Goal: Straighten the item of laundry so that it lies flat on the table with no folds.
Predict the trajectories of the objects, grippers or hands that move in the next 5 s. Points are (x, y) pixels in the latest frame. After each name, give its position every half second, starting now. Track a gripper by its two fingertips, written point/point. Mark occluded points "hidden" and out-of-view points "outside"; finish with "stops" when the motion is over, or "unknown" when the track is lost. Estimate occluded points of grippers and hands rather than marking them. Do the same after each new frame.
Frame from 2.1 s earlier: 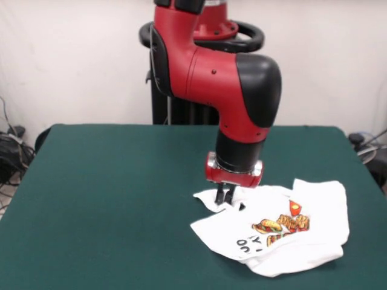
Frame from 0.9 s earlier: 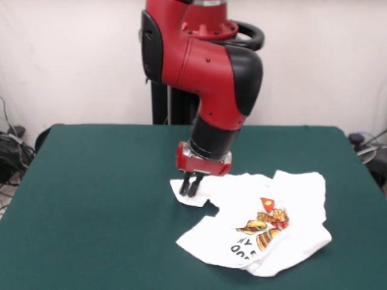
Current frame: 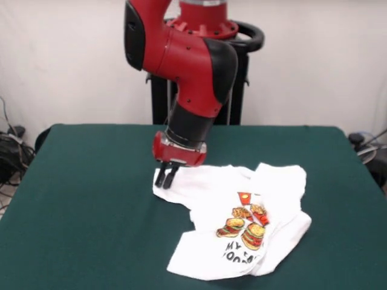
white printed t-shirt: (240, 217) (196, 209) (175, 197) (168, 193) stops
gripper: (162, 185)/(162, 185) (128, 168)/(128, 168) (111, 158)/(111, 158) (111, 151)/(111, 151) (134, 129)/(134, 129) (169, 144)/(169, 144) (207, 160)/(207, 160) (240, 163)/(240, 163) (242, 163)/(242, 163) (242, 163)/(238, 163) (241, 163)/(225, 163)

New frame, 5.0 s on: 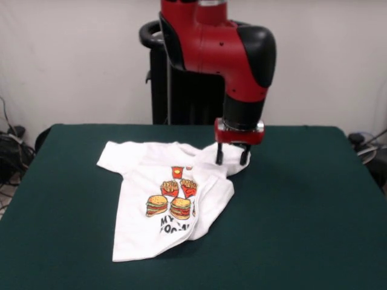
gripper: (240, 163)/(226, 163) (233, 163)/(233, 163) (231, 157)/(231, 157) (232, 147)/(232, 147) (227, 146)/(227, 146) (225, 136)/(225, 136) (222, 137)/(221, 137) (222, 149)/(206, 144) (212, 160)/(196, 154) (217, 158)/(200, 152) (223, 153)/(206, 148)

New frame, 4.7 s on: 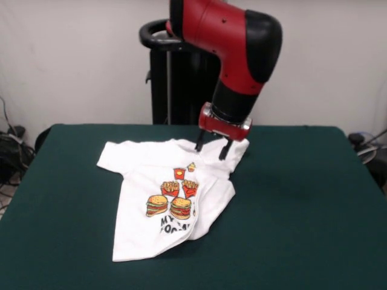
gripper: (219, 157)/(203, 151) (222, 153)/(206, 147) (214, 155)/(198, 148) (193, 168)/(176, 161) (182, 183)/(165, 175) (193, 186)/(175, 179) (189, 190)/(173, 183) (181, 191)/(181, 191) (184, 203)/(184, 203) (189, 211)/(189, 211) (192, 210)/(192, 210)

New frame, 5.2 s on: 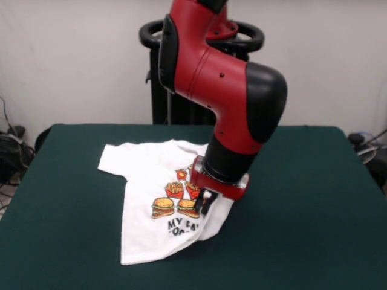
white printed t-shirt: (173, 193) (180, 197) (182, 196) (185, 197) (190, 198) stops
gripper: (201, 211)/(201, 211) (223, 213)/(223, 213) (240, 212)/(240, 212) (246, 209)/(246, 209) (278, 218)/(278, 218) (288, 211)/(288, 211) (285, 214)/(285, 214) (260, 207)/(260, 207) (227, 185)/(227, 185) (195, 186)/(195, 186) (199, 176)/(199, 176)

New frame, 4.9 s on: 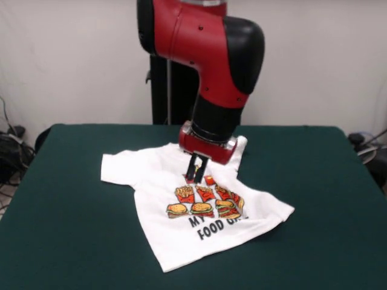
gripper: (194, 181)/(194, 181) (213, 164)/(213, 164) (224, 164)/(224, 164) (224, 164)/(222, 163) (226, 164)/(211, 159) (221, 163)/(220, 162) (226, 163)/(226, 163) (234, 161)/(234, 161) (237, 159)/(237, 159) (231, 152)/(214, 147) (206, 140)/(206, 140)

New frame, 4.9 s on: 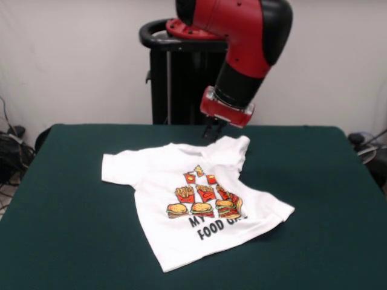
white printed t-shirt: (193, 199) (193, 199) (193, 199) (193, 199) (193, 199) (195, 198) (201, 196) (208, 192) stops
gripper: (215, 142)/(209, 140) (194, 148)/(194, 148) (177, 163)/(177, 163) (180, 163)/(180, 163) (191, 164)/(191, 164) (194, 162)/(194, 162) (207, 158)/(207, 158) (216, 155)/(216, 155) (221, 155)/(221, 155) (227, 153)/(227, 153) (232, 148)/(232, 148)

